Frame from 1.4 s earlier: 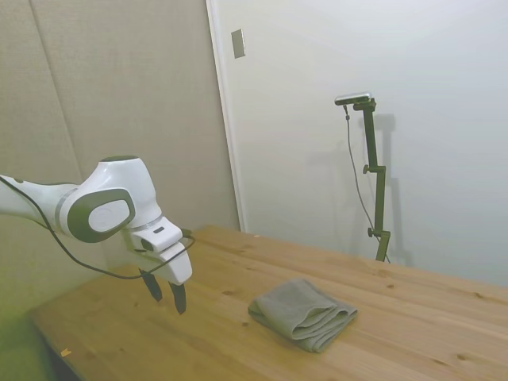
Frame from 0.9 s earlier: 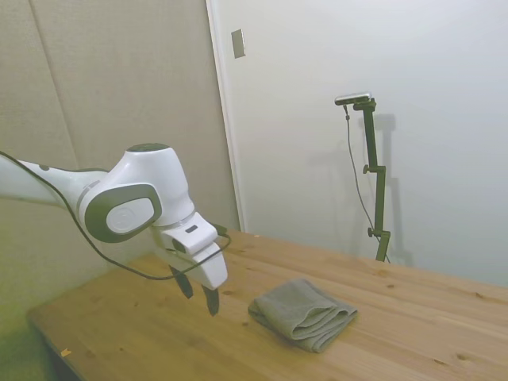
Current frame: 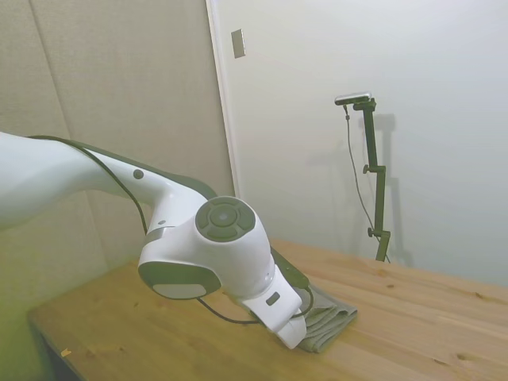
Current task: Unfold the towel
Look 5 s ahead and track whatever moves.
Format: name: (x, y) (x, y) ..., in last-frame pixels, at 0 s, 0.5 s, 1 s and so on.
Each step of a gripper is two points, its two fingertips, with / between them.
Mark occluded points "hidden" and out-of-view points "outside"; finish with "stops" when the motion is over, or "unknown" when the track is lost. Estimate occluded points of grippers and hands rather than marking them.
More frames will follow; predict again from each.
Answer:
gray towel: (302, 314) (302, 314) (302, 314) (302, 314) (302, 314) (302, 314) (302, 313) (297, 307) (287, 298) (276, 296) (271, 298)
gripper: (281, 335)/(255, 307) (306, 362)/(278, 327) (315, 353)/(286, 322) (306, 347)/(279, 320) (306, 345)/(279, 320) (301, 337)/(284, 321) (295, 334)/(290, 329) (282, 289)/(282, 289) (244, 260)/(244, 260) (219, 255)/(219, 255) (213, 262)/(213, 262)

